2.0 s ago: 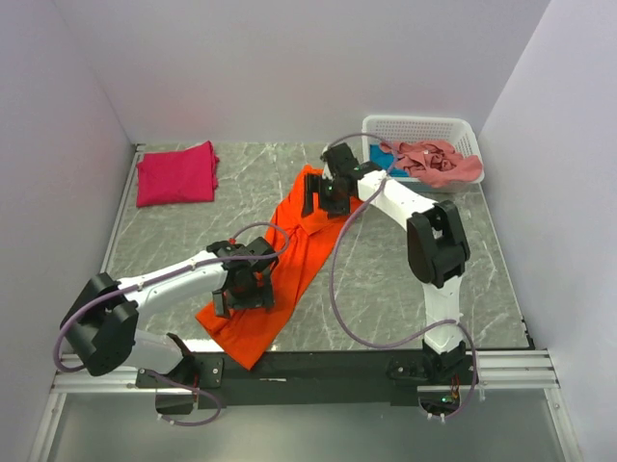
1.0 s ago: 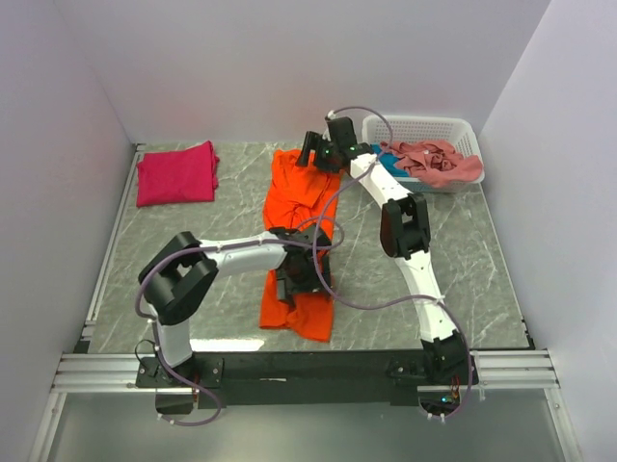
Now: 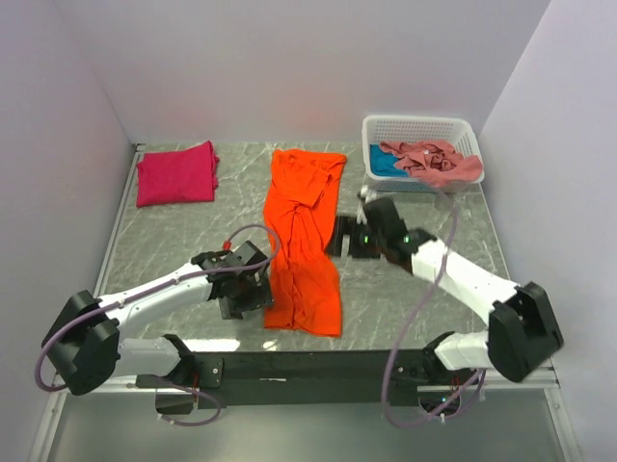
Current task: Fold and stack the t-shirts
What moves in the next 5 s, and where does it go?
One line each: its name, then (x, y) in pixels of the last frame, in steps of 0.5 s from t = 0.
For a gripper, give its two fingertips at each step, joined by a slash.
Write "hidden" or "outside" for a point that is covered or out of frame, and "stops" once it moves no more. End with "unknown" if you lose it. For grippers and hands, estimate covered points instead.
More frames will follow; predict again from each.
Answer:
orange t-shirt: (304, 242) (304, 242) (304, 242) (303, 253) (302, 262) (304, 239) (302, 226) (303, 223) (304, 222) (304, 222) (304, 232)
robot's left gripper: (243, 316)/(271, 309) (259, 329)/(274, 325) (268, 327)/(268, 327) (258, 334)/(258, 334) (254, 341)/(254, 341) (264, 289)/(264, 289) (266, 225)/(266, 225) (268, 217)/(268, 217) (255, 212)/(284, 202) (241, 270)/(268, 260) (262, 274)/(262, 274)
robot's right gripper: (326, 250)/(351, 251) (331, 317)/(351, 320) (327, 328)/(337, 329) (330, 351)/(330, 351) (331, 359)/(331, 359) (332, 302)/(332, 302) (326, 241)/(326, 241) (329, 231)/(329, 231) (322, 216)/(342, 221) (327, 282)/(344, 286) (329, 280)/(332, 281)

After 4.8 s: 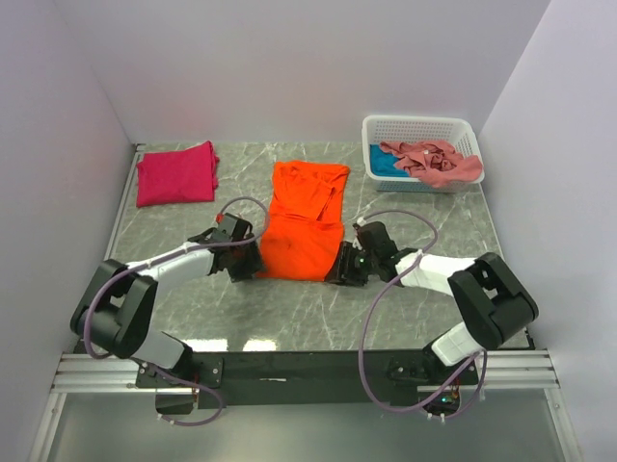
orange t-shirt: (304, 222) (306, 252) (310, 241) (311, 227) (313, 224) (313, 223) (310, 224) (303, 223) (272, 210) (228, 183) (196, 165)
robot's left gripper: (251, 276)/(266, 270) (258, 292)/(258, 292) (265, 264)/(265, 264) (276, 189)/(276, 189) (260, 182)/(287, 170) (261, 202)/(288, 193) (267, 214)/(293, 206) (280, 217)/(280, 217) (247, 197)/(247, 197) (204, 158)/(204, 158) (188, 123)/(189, 123)
robot's right gripper: (325, 279)/(336, 282) (331, 304)/(331, 304) (347, 275)/(347, 275) (349, 218)/(349, 218) (350, 192)/(360, 202) (324, 208)/(343, 215) (325, 215)/(346, 221) (319, 214)/(340, 219) (350, 221)/(374, 226) (373, 240)/(399, 244) (378, 241)/(405, 245)

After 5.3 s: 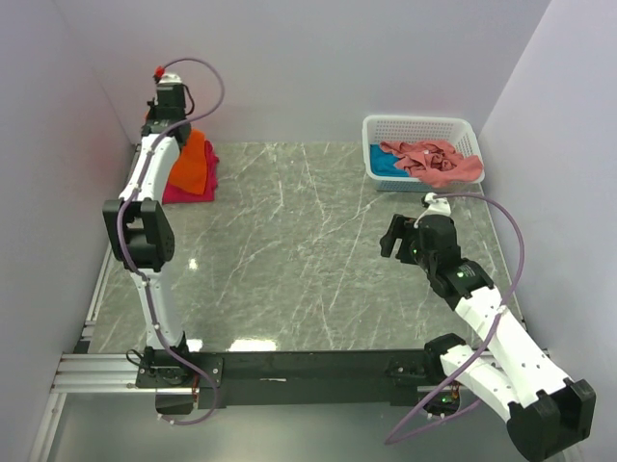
orange t-shirt: (180, 160) (174, 169) (176, 161) (187, 155) (185, 160) (177, 172) (172, 172) (172, 172) (172, 172) (170, 173) (165, 174)
robot's left gripper: (160, 131)/(161, 131) (141, 163)/(141, 163) (151, 137)/(151, 137) (173, 125)/(173, 125) (166, 137)/(167, 137) (144, 161)/(157, 157) (122, 147)/(150, 131) (134, 121)/(165, 103) (166, 168)/(190, 153) (147, 144)/(170, 129) (139, 168)/(160, 150)
robot's right gripper: (382, 240)/(409, 245) (384, 240)/(412, 245) (386, 241)/(414, 247) (389, 240)/(418, 246) (390, 244)/(418, 250) (391, 240)/(419, 246) (393, 233)/(422, 241) (395, 236)/(424, 245) (392, 238)/(421, 246) (388, 240)/(417, 249) (389, 240)/(417, 250)

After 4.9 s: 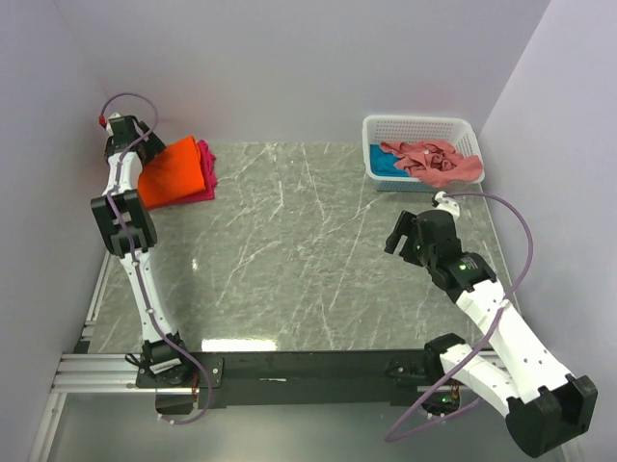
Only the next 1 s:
robot's left gripper: (139, 167)/(160, 150) (149, 126)/(176, 107) (232, 233)/(263, 220)

